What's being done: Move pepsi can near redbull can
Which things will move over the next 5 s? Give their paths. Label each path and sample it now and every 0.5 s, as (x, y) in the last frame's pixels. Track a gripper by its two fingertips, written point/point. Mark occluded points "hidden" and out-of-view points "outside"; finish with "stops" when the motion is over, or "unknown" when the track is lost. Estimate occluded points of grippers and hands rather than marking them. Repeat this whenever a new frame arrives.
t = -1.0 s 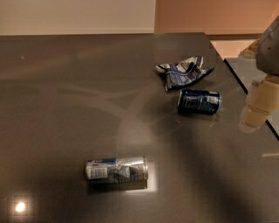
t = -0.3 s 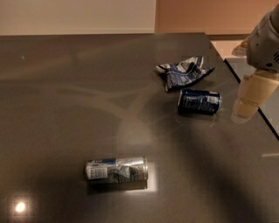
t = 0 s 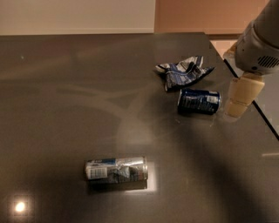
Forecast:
blue Pepsi can: (199, 101) (199, 101) (199, 101) (199, 101) (199, 102) (198, 103) (198, 103) (199, 106) (195, 111) (184, 120) (174, 129)
robot gripper: (229, 119)/(225, 57) (221, 121)/(217, 64) (214, 123)/(209, 71) (211, 125)/(207, 76) (208, 121)/(205, 84) (205, 116)/(203, 90) (205, 114)/(203, 91) (208, 117)/(204, 93) (206, 124)/(201, 97) (195, 133)/(190, 105) (185, 142)/(180, 113)

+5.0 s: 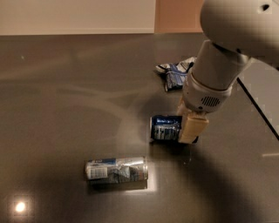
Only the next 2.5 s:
blue Pepsi can: (174, 129) (170, 134) (166, 138) (164, 142) stops
robot gripper: (185, 142)/(180, 113) (181, 147)/(176, 118) (177, 152)/(172, 123) (174, 158)/(169, 124) (174, 164)/(167, 119) (174, 168)/(167, 115)

